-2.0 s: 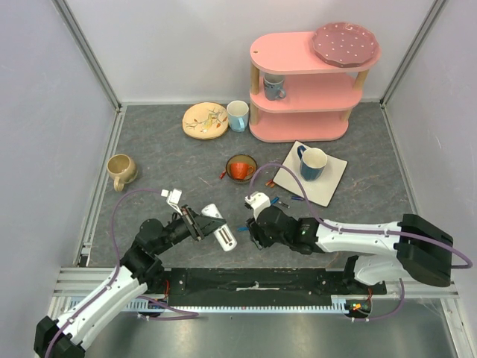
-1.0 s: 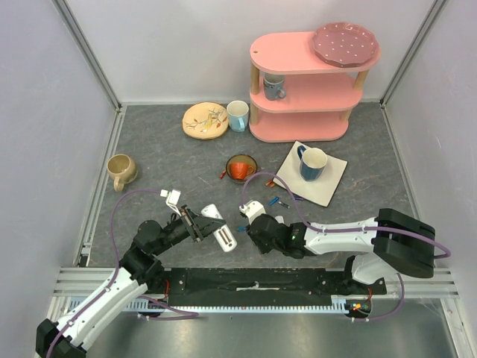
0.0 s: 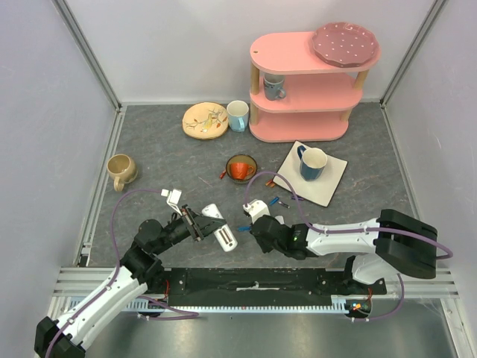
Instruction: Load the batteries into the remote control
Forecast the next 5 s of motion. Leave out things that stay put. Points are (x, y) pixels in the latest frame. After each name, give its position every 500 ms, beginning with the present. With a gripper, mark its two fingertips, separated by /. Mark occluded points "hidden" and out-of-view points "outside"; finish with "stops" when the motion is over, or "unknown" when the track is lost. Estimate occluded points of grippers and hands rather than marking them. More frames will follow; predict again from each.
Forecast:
white remote control: (220, 227) (220, 227) (209, 221) stops
robot's left gripper: (223, 219)/(225, 220) (223, 219)/(225, 220) (210, 213)/(213, 212) stops
robot's right gripper: (258, 238)/(259, 238) (263, 227)/(263, 226) (263, 214)/(263, 214) (269, 219)/(269, 219) (270, 224)/(271, 224) (265, 222)/(271, 226) (256, 215)/(271, 209) (262, 224)/(275, 212) (259, 226)/(270, 214) stops

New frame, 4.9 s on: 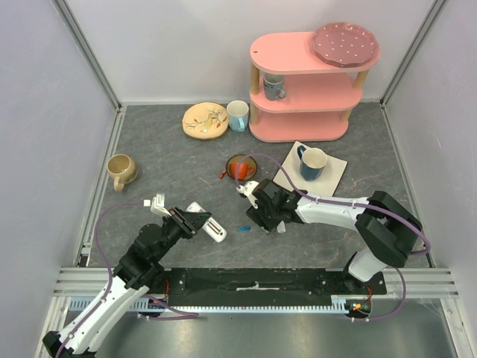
robot's right gripper: (262, 228)/(271, 217) (262, 226)/(269, 218) (257, 217)/(266, 212) (254, 221)/(264, 223) (260, 225)/(270, 229) (256, 225)/(267, 229) (253, 223)/(268, 226) (255, 227)/(265, 217) (257, 232)/(262, 224) (260, 234)/(264, 228) (260, 234)/(263, 230)

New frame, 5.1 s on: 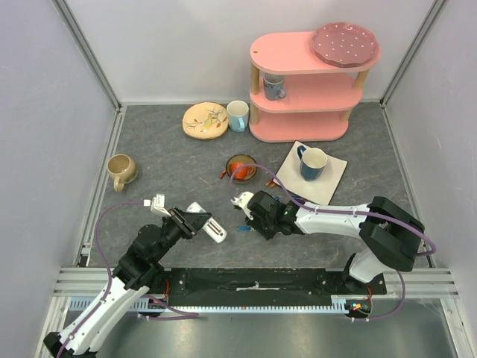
white remote control: (206, 222) (206, 222) (216, 217) (225, 207) (226, 207) (225, 207) (224, 207) (224, 207) (222, 207) stops
green battery: (254, 229) (254, 229) (250, 213) (246, 221) (236, 217) (233, 215) (232, 215) (230, 214) (228, 214) (226, 213) (224, 213)
robot's left gripper: (207, 214)/(210, 213) (207, 214)/(210, 213) (217, 209)/(219, 207) (227, 197)/(228, 196) (230, 198)/(231, 198) (229, 198)/(229, 198) (228, 198)/(229, 198) (228, 198)/(229, 198) (226, 196)/(227, 196) stops
robot's right gripper: (260, 233)/(262, 230) (260, 232)/(260, 232) (254, 217)/(254, 217) (250, 223)/(250, 223) (243, 224)/(243, 224) (240, 222)/(240, 222) (238, 219)/(238, 219) (236, 217)/(236, 217) (232, 216)/(232, 216) (230, 217)/(230, 217) (227, 215)/(227, 215)

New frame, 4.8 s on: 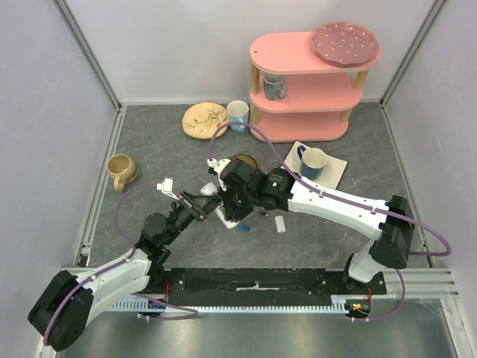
white remote control: (219, 206) (218, 205) (218, 206) (218, 207) (218, 208) (218, 209) (218, 209) (219, 210) (220, 210) (225, 213) (229, 216)
green battery: (224, 213) (222, 213) hidden hidden hidden hidden hidden hidden (225, 217) (229, 220) (232, 223)
robot's left gripper: (224, 196)/(224, 195) (222, 195)/(222, 194) (221, 196)/(222, 195) (221, 198)/(222, 197) (221, 199)/(222, 197) (221, 199)/(222, 197) (221, 199)/(222, 197) (222, 199)/(222, 198) (222, 200)/(223, 199) (226, 201)/(227, 200) (235, 207)/(235, 206)
robot's right gripper: (228, 216)/(228, 216) (225, 215)/(225, 215) (223, 217)/(225, 216) (222, 218)/(225, 217) (222, 218)/(226, 216) (220, 218)/(225, 214) (217, 217)/(224, 212) (217, 214)/(225, 207) (226, 203)/(236, 196) (240, 205)/(256, 196) (237, 218)/(249, 209)

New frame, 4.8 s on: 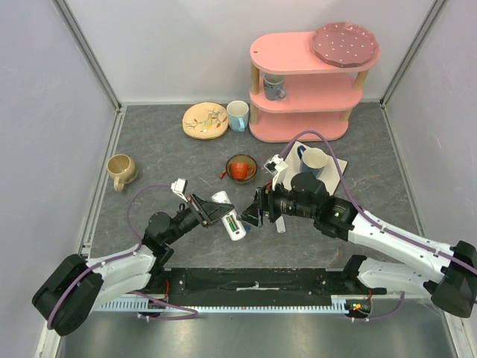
robot's right gripper: (238, 216)/(251, 207) (236, 223)/(246, 214) (233, 226)/(241, 220) (232, 227)/(238, 221) (232, 227)/(237, 222) (230, 227)/(235, 223) (229, 226)/(232, 223) (228, 226)/(231, 224) (226, 224)/(229, 222) (223, 226)/(230, 222) (235, 219)/(246, 210)

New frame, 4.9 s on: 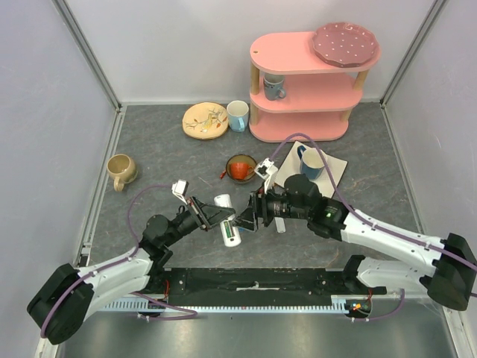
white remote control: (227, 221) (217, 216) (212, 222) (212, 225) (212, 225) (212, 226) (212, 227) stops
green battery: (228, 230) (220, 225) (215, 231) (215, 234) (215, 234) (215, 235) (215, 235) stops
robot's left gripper: (234, 210)/(234, 209) (222, 204)/(222, 204) (217, 212)/(218, 211) (217, 214)/(217, 213) (216, 214)/(217, 214) (217, 215)/(218, 214) (217, 215)/(218, 215) stops
robot's right gripper: (232, 222)/(241, 213) (270, 214)/(288, 206) (249, 230)/(262, 219) (242, 229)/(251, 219) (243, 232)/(250, 224) (242, 232)/(249, 224) (242, 230)/(247, 224) (245, 226)/(246, 226) (251, 213)/(251, 213) (252, 210)/(252, 210) (250, 208)/(250, 207)

